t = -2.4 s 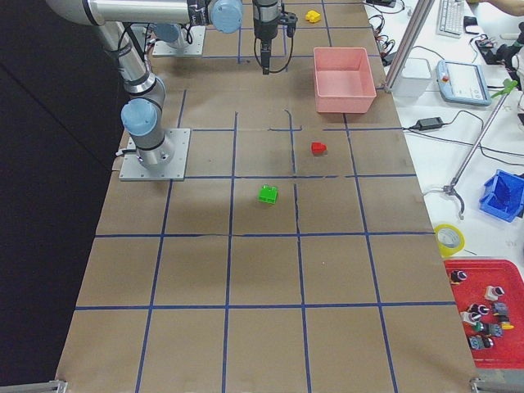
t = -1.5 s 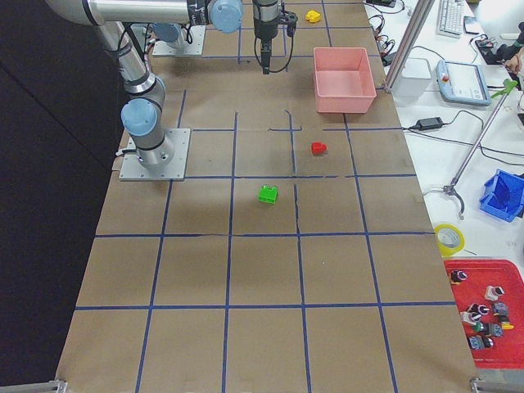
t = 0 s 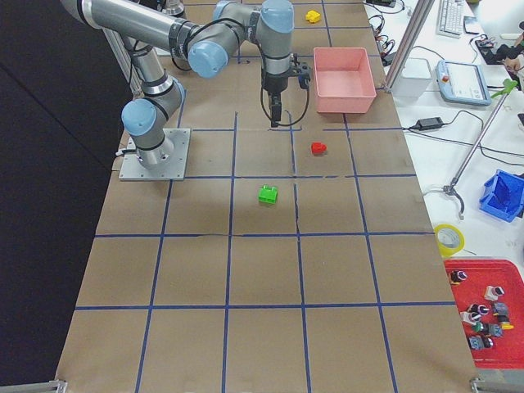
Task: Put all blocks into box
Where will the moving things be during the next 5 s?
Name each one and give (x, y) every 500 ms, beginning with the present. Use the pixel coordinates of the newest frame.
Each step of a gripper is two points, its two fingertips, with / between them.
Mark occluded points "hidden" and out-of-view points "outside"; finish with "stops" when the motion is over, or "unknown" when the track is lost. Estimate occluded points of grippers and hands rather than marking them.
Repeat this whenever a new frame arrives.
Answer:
robot's left gripper: outside outside outside outside (278, 1)/(273, 7) (276, 7)/(269, 14) (277, 9)/(270, 16) (276, 11)/(269, 17) (275, 11)/(270, 16) (279, 0)/(274, 5) outside
robot's right gripper: (273, 106)/(274, 125) (275, 142)/(273, 163) (278, 156)/(276, 178) (269, 167)/(267, 189) (264, 177)/(263, 197) (267, 182)/(266, 202) (270, 185)/(269, 205) (270, 185)/(269, 205) (270, 186)/(269, 206) (270, 192)/(270, 203) (273, 195)/(273, 198)

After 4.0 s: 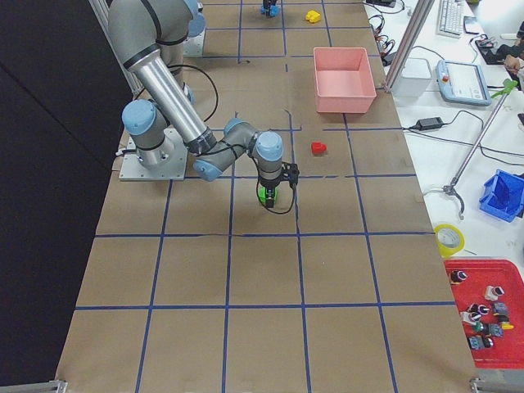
green block: (268, 194) (270, 193) (273, 192) (284, 178) (313, 135) hidden hidden hidden (355, 90) hidden hidden
blue block: (269, 11) hidden hidden hidden hidden hidden hidden (327, 75) (327, 75) hidden hidden
robot's left gripper: (275, 11)/(270, 16) outside/(274, 4) outside outside outside (341, 21)/(343, 28) (339, 42)/(341, 49) (343, 35)/(346, 46) (342, 4)/(345, 14) outside outside
robot's right gripper: (270, 186)/(269, 206) (270, 192)/(270, 203) (273, 194)/(273, 198) (284, 186)/(284, 189) (315, 138)/(316, 142) (339, 88)/(341, 91) (350, 72)/(351, 75) (350, 65)/(353, 72) (347, 57)/(355, 76) (341, 65)/(348, 85) (334, 97)/(339, 113)

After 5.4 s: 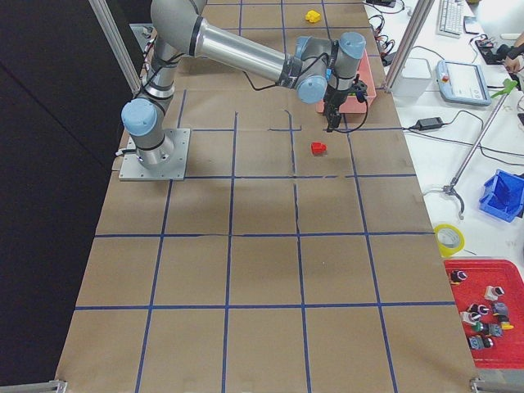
red block: (318, 148) (318, 148) (318, 148) (324, 138) (335, 112) (351, 77) (352, 69) (346, 77) (339, 86) (337, 89) (337, 89)
robot's left gripper: outside outside outside/(316, 2) (319, 10)/(309, 15) (316, 15)/(306, 20) (316, 15)/(307, 20) (316, 17)/(309, 20) (321, 1)/(315, 6) outside outside outside/(325, 4)
robot's right gripper: (326, 116)/(330, 131) (317, 133)/(318, 148) (314, 138)/(315, 152) (316, 139)/(317, 145) (326, 103)/(327, 109) (342, 67)/(343, 74) (343, 63)/(345, 71) (337, 56)/(340, 75) (316, 61)/(319, 78) (271, 64)/(272, 80) (258, 64)/(256, 80)

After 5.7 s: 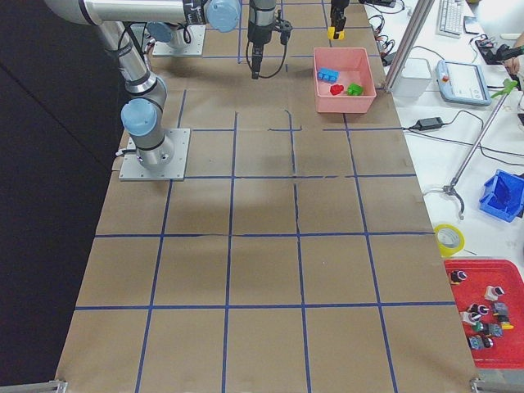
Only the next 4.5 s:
yellow block: (336, 34) (336, 47) (336, 61) (336, 66) stops
robot's left gripper: (336, 41)/(339, 48) (336, 51)/(340, 59) (337, 33)/(340, 44) (319, 2)/(320, 12) outside outside outside stops
robot's right gripper: (257, 64)/(255, 79) (258, 64)/(255, 79) (260, 64)/(258, 79) (271, 62)/(269, 78) (274, 61)/(272, 77) (280, 60)/(278, 75) (277, 61)/(275, 77) (276, 66)/(274, 81) stops

